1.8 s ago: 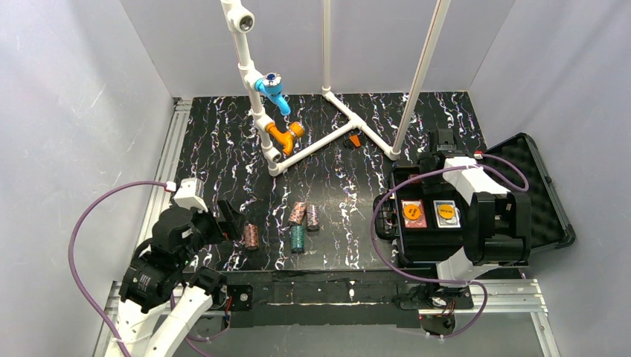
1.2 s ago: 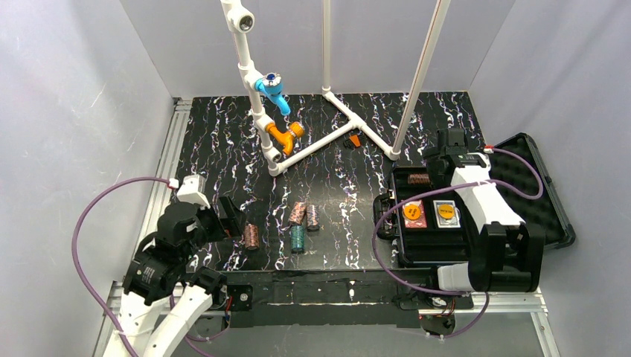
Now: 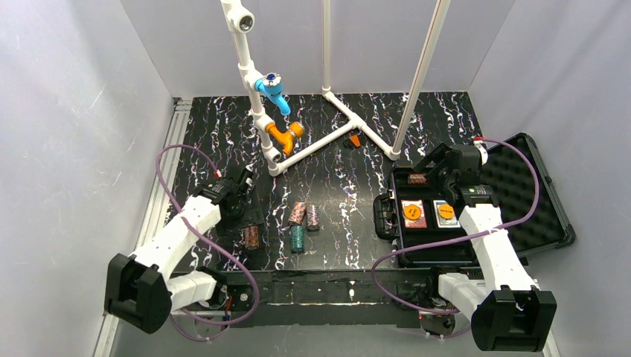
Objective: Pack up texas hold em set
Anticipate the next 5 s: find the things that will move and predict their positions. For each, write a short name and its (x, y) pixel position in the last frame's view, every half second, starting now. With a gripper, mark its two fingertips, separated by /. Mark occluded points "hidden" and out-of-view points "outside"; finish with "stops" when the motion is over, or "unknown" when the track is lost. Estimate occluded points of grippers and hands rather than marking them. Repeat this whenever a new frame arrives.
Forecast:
brown poker chip stack: (251, 237) (251, 237) (254, 234) (257, 231) (264, 220) (271, 208) (278, 197) stops
robot's left gripper: (235, 232)/(258, 227) (242, 239)/(261, 235) (249, 241)/(259, 239) (256, 232)/(265, 230) (265, 219)/(274, 217) (276, 204)/(283, 201) (282, 195)/(289, 193) stops
robot's right gripper: (416, 164)/(435, 184) (411, 165)/(431, 184) (408, 167)/(427, 185) (378, 169)/(396, 179) (333, 185)/(347, 185) (309, 202)/(320, 196) (291, 208)/(301, 203) (280, 207)/(289, 201) (277, 205)/(285, 201) stops

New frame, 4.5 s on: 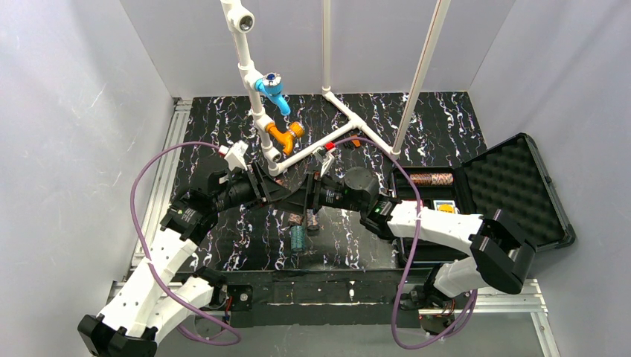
brown poker chip stack: (280, 194) (280, 194) (280, 194) (281, 196) (291, 196) (312, 188) (337, 179) (359, 175) hidden hidden hidden
robot's left gripper: (284, 194)/(290, 192) (284, 193)/(290, 191) (281, 193)/(289, 191) (272, 196)/(290, 193) (252, 204)/(274, 205) (232, 217)/(258, 220) (232, 222)/(258, 225) stops
robot's right gripper: (276, 204)/(283, 200) (276, 202)/(282, 200) (276, 202)/(281, 200) (277, 207)/(283, 205) (289, 209)/(298, 207) (313, 193)/(325, 191) (339, 183)/(353, 184) (364, 175)/(377, 179) (387, 173)/(399, 181) (407, 171)/(419, 180) (426, 174)/(436, 185)

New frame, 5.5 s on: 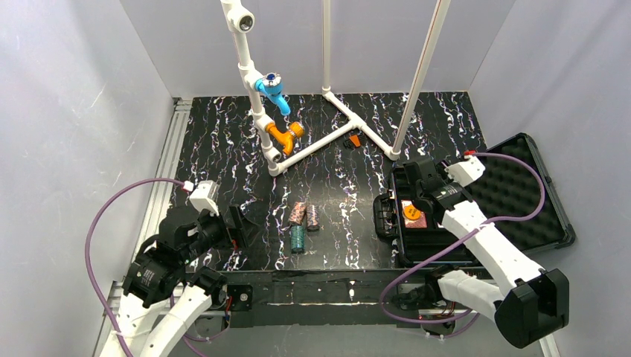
robot's right gripper: (436, 178)/(445, 190) (448, 184)/(456, 196) (446, 185)/(454, 197) (445, 185)/(452, 197) (446, 179)/(453, 190) (444, 163)/(455, 184) (434, 168)/(437, 173) (424, 181)/(425, 182) (428, 182)/(429, 184) (430, 177)/(436, 182) (424, 157)/(445, 177)

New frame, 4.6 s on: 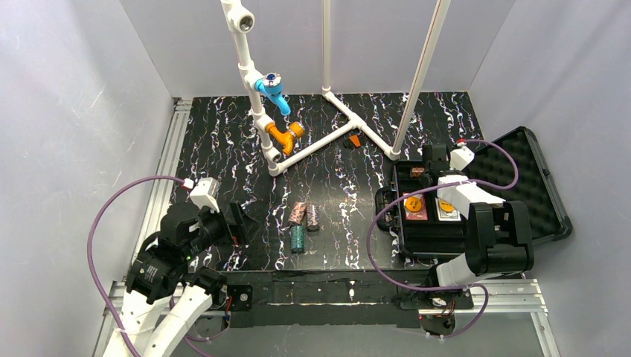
robot's left gripper: (236, 220)/(261, 223) (235, 220)/(261, 222) (235, 219)/(261, 221) (225, 216)/(252, 215) (233, 217)/(260, 213) (256, 225)/(282, 224) (274, 232)/(300, 233) (280, 234)/(305, 233) (283, 237)/(308, 235) (291, 240)/(307, 239) (295, 240)/(305, 240)
robot's right gripper: (432, 180)/(435, 183) (425, 157)/(445, 176) (418, 164)/(438, 184) (409, 178)/(430, 197) (401, 185)/(423, 203) (397, 189)/(420, 204) stops

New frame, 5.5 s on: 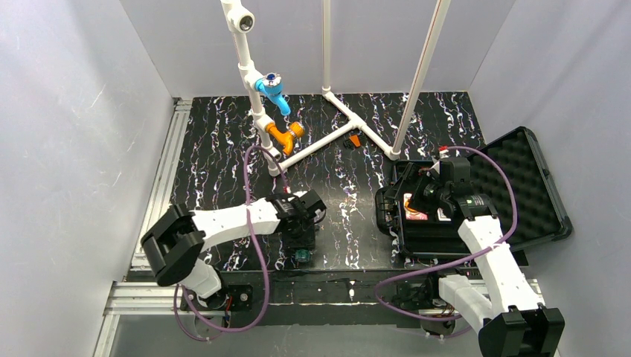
green poker chip stack: (302, 250) (308, 240) (315, 231) (323, 221) (333, 205) (338, 197) (339, 195) (341, 196) (358, 192) (373, 187) hidden
robot's left gripper: (300, 249)/(310, 249) (308, 239)/(318, 239) (315, 228)/(325, 228) (326, 214)/(335, 213) (335, 200)/(343, 200) (340, 196)/(348, 195) (340, 194)/(347, 194) (331, 193)/(350, 193) (310, 195)/(331, 196) (263, 201)/(290, 205) (263, 212)/(290, 215)
robot's right gripper: (387, 193)/(409, 204) (374, 196)/(392, 204) (357, 195)/(368, 195) (340, 210)/(348, 204) (335, 214)/(340, 205) (332, 208)/(336, 202) (332, 205)/(335, 202) (335, 206)/(339, 204) (345, 201)/(353, 202) (377, 199)/(389, 206) (393, 188)/(404, 198)

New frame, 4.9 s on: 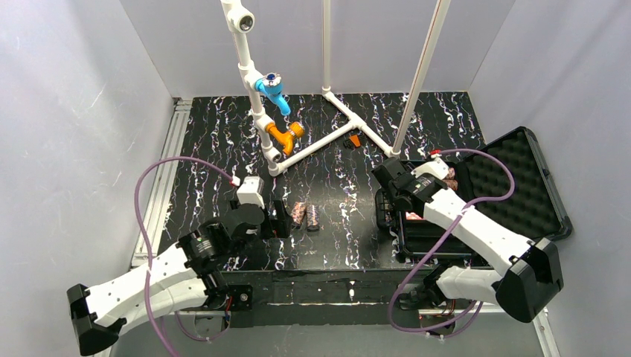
robot's right gripper: (395, 185)/(405, 196) (409, 184)/(417, 196) (414, 181)/(420, 194) (417, 182)/(421, 195) (419, 183)/(423, 196) (420, 183)/(424, 196) (419, 179)/(422, 192) (420, 176)/(422, 189) (420, 174)/(422, 189) (424, 169)/(426, 190) (426, 160)/(436, 185)

